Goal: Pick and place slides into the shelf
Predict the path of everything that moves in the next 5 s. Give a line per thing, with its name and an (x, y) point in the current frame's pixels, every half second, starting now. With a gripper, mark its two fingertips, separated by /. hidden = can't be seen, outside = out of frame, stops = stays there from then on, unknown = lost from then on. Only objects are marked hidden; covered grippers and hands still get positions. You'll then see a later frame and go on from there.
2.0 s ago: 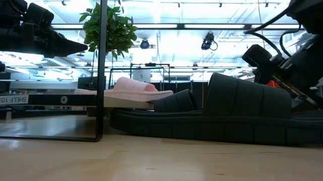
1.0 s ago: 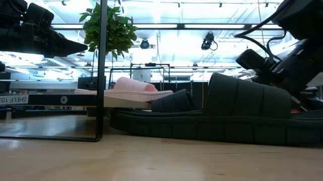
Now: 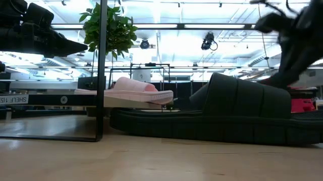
black slide sandal: (230, 96) (192, 61) (155, 36) (120, 52) (85, 67) (86, 75) (89, 78) (91, 79) (90, 83) stops
black slide sandal: (232, 116) (232, 116) (232, 116) (232, 116) (232, 116) (232, 116) (231, 106) (230, 104) (230, 104) (230, 104) (231, 108)
robot's left gripper: (86, 49)/(86, 49) (86, 49)/(86, 49) (86, 41)/(86, 41) (82, 30)/(82, 30) (83, 31)/(82, 31) (82, 25)/(81, 25) stops
robot's right gripper: (279, 78)/(284, 80) (249, 28)/(252, 30) (205, 32)/(209, 35) (162, 48)/(165, 52) (143, 74)/(145, 78) (144, 84)/(147, 88) (147, 88)/(150, 92) (150, 91)/(153, 94) (147, 87)/(154, 95) (146, 87)/(155, 97) (144, 86)/(160, 103)

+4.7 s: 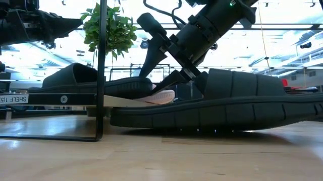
black slide sandal: (89, 84) (90, 85) (87, 85) (78, 82) (78, 82) (77, 82) (74, 82) (87, 76) (96, 77) (94, 83) (92, 84)
black slide sandal: (230, 104) (232, 111) (233, 116) (233, 116) (233, 116) (233, 116) (233, 116) (233, 118) stops
robot's right gripper: (145, 86)/(156, 99) (145, 88)/(162, 105) (154, 91)/(173, 107) (155, 87)/(172, 103) (154, 85)/(172, 102) (144, 86)/(159, 100) (150, 92)/(153, 94) (155, 78)/(158, 81) (159, 82)/(162, 85) (154, 95)/(156, 98) (150, 92)/(155, 97)

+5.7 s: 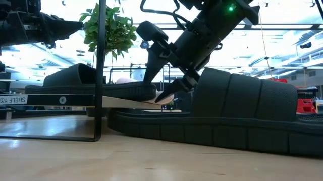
robot's left gripper: (83, 25)/(82, 25) (83, 25)/(82, 25) (83, 26)/(82, 26) (83, 26)/(82, 26) (83, 27)/(82, 27) (83, 33)/(82, 33) (86, 37)/(85, 37) (86, 32)/(85, 32) (88, 23)/(87, 22) (96, 20)/(95, 19) (97, 20)/(96, 20)
robot's right gripper: (145, 86)/(157, 100) (143, 83)/(160, 102) (164, 63)/(185, 82) (243, 23)/(281, 45) (261, 44)/(296, 64) (283, 62)/(313, 73) outside outside outside (300, 90)/outside (322, 92)/outside

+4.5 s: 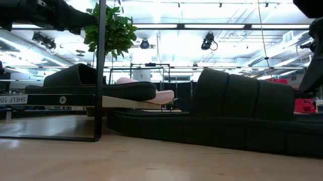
black slide sandal: (230, 119) (230, 119) (230, 119) (236, 119) (278, 81) (236, 48) (193, 15) (163, 4) (140, 5) (126, 4) hidden
robot's left gripper: (96, 20)/(95, 19) (97, 20)/(96, 20) (96, 20)/(96, 20) (97, 20)/(96, 19) (97, 18)/(96, 18) (97, 17)/(96, 16) (98, 19)/(95, 16) (93, 2)/outside (98, 13)/outside (98, 10)/outside (96, 5)/(92, 1)
robot's right gripper: (300, 90)/outside (322, 92)/outside (315, 120)/outside outside outside (314, 21)/(316, 22) outside outside outside outside outside

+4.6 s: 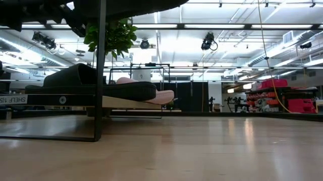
black slide sandal: (124, 4) hidden hidden hidden hidden (36, 4) (62, 4) (89, 5) (86, 5) (82, 4) (80, 4)
robot's left gripper: (98, 8)/outside (97, 6)/(93, 1) outside outside outside outside outside outside outside outside outside

